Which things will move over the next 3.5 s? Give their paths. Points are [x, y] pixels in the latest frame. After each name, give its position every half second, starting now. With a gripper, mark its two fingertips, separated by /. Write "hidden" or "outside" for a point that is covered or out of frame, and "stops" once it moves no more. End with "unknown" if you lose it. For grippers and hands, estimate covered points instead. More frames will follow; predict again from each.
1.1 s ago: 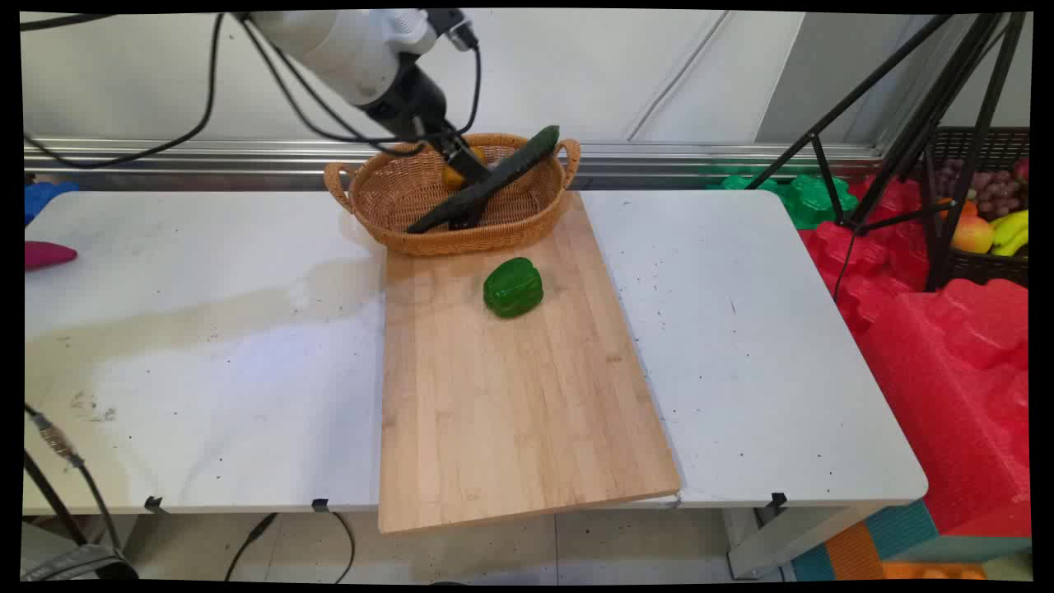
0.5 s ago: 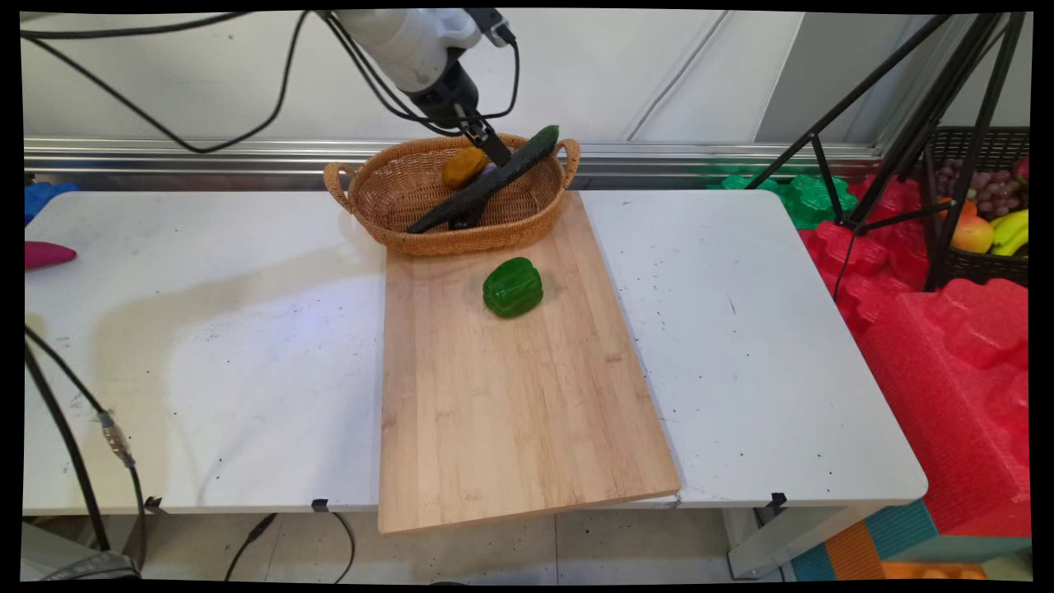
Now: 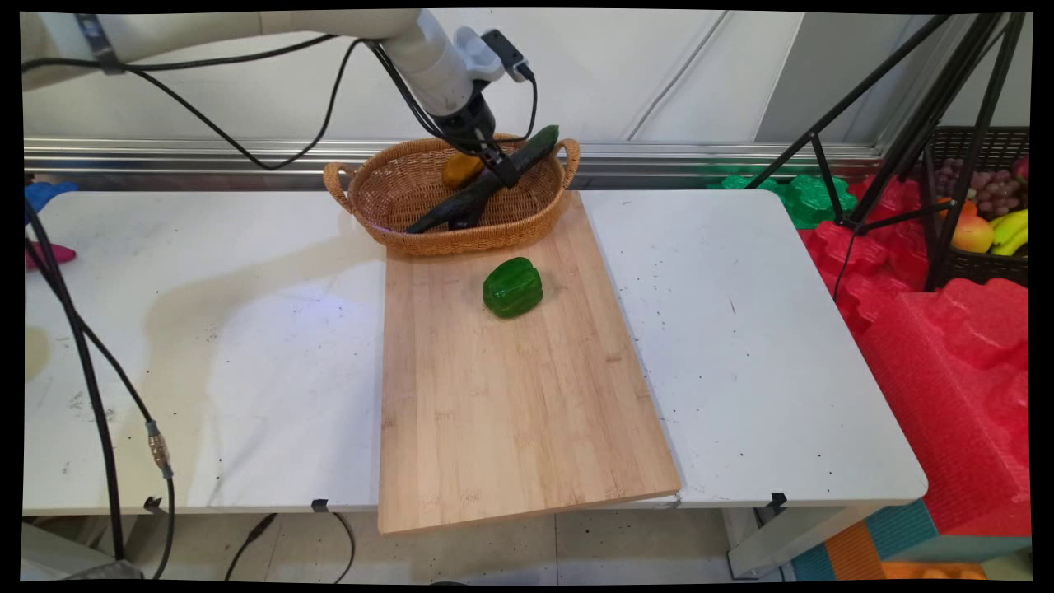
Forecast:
dark green cucumber: [487, 183] [487, 182] [484, 176] [476, 139] [473, 140] [476, 196] [475, 254] [474, 313]
robot gripper: [512, 184]/[497, 165] [517, 187]/[499, 163] [511, 173]/[499, 158] [507, 134]/[496, 118] [507, 138]/[496, 119] [507, 202]/[496, 179] [507, 264]/[497, 239] [506, 327]/[499, 299]

